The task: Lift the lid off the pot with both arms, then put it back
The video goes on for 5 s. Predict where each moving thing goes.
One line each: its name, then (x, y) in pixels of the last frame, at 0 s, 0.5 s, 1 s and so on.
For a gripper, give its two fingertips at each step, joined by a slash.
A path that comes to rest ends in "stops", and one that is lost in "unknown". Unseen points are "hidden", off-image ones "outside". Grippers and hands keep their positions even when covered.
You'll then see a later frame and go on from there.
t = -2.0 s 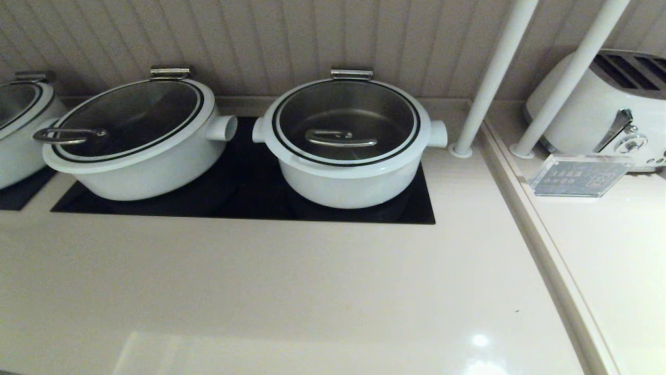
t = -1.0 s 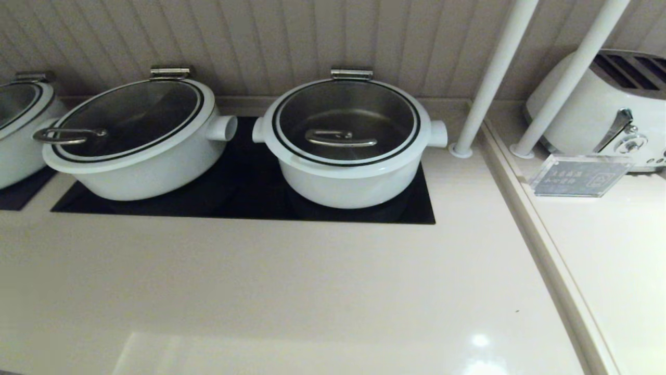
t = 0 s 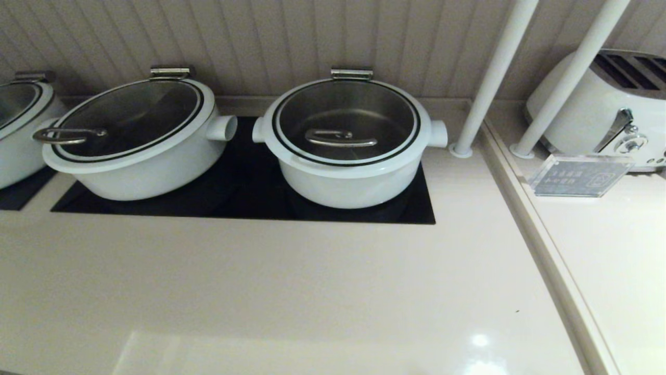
robot's right gripper: outside (601, 220)/(600, 217) (536, 181)/(536, 180) (487, 173)/(487, 172) (417, 161)/(418, 160) (369, 144)/(370, 143) (345, 159)/(347, 157) (341, 160)/(342, 159) (337, 149)/(338, 149) (334, 142)/(335, 141) (334, 126)/(335, 125)

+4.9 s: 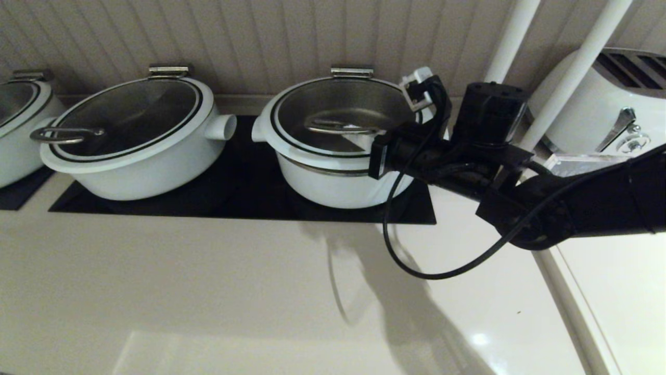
robot's left gripper: outside outside outside outside outside (11, 361)/(14, 362) (85, 233)/(87, 234) (210, 184)/(211, 185) (276, 153)/(277, 154) (289, 144)/(291, 145) (296, 124)/(297, 124)
robot's right gripper: (334, 127)/(335, 126) (334, 120)/(335, 119) (337, 115)/(338, 115) (336, 106)/(338, 105) (336, 100)/(337, 99) (336, 96)/(338, 96) stops

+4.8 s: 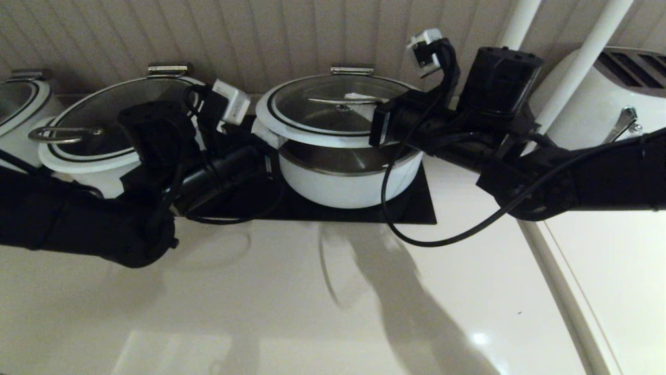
robot's left gripper: (294, 126)/(295, 127) (298, 125)/(299, 126) (300, 114)/(302, 115) stops
robot's right gripper: (336, 94)/(337, 93) (336, 92)/(338, 92) (338, 90)/(339, 90) (345, 109)/(346, 109) (369, 110)/(370, 109) (403, 114)/(404, 114) (414, 120)/(415, 119) (418, 123)/(420, 123) (421, 143)/(423, 143) (416, 153)/(418, 153) (407, 162)/(408, 161)

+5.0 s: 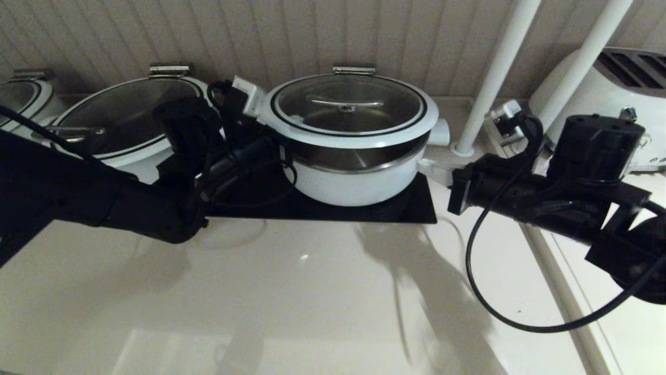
white-rimmed glass pot lid: (350, 109) (350, 109) (351, 109) (350, 108) (350, 104) (349, 100) stops
robot's left gripper: (303, 117)/(305, 118) (304, 118)/(305, 119) (304, 119)/(306, 119) (304, 120)/(306, 120) (302, 130)/(304, 130) (278, 139)/(279, 139) (224, 167)/(226, 168) (182, 221)/(183, 222) (148, 252)/(150, 252) (133, 252)/(135, 252) (107, 317)/(110, 317)
robot's right gripper: (407, 162)/(408, 161) (400, 152)/(401, 151) (392, 141)/(393, 141) (387, 133)/(389, 133) (386, 122)/(388, 122) (386, 115)/(388, 115) (386, 112)/(388, 112) (387, 108)/(388, 108) stops

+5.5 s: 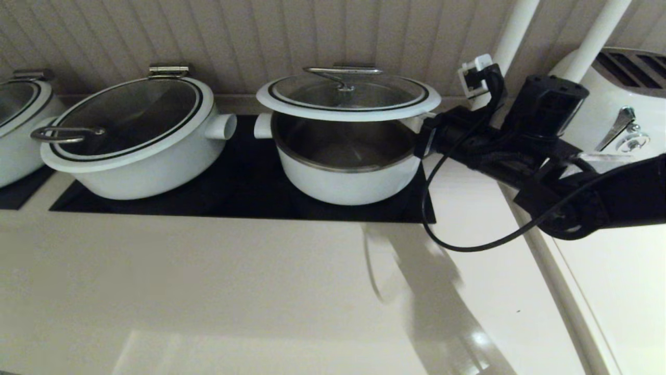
white-rimmed glass pot lid: (349, 96) (349, 95) (349, 92) (349, 91) (349, 84) (350, 77) (350, 70) (351, 61) (351, 53) (352, 46) (353, 41)
robot's right gripper: (385, 106)/(387, 105) (385, 104)/(387, 103) (385, 101)/(387, 100) (384, 101)/(386, 100) (385, 91)/(386, 90) (386, 82)/(388, 81) (392, 74)/(393, 74) (394, 61)/(396, 60) (401, 54)/(403, 53) (406, 41)/(408, 41) (413, 39)/(414, 38)

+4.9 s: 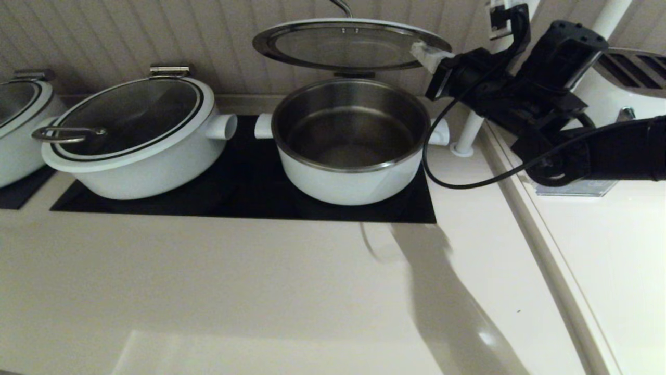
white-rimmed glass pot lid: (353, 44) (354, 34) (354, 25) (355, 19) (357, 11) (360, 4) stops
robot's right gripper: (411, 40)/(413, 40) (415, 30)/(417, 29) (418, 19)/(419, 19) (420, 11)/(421, 10) outside outside outside outside outside outside (418, 14)/(419, 14)

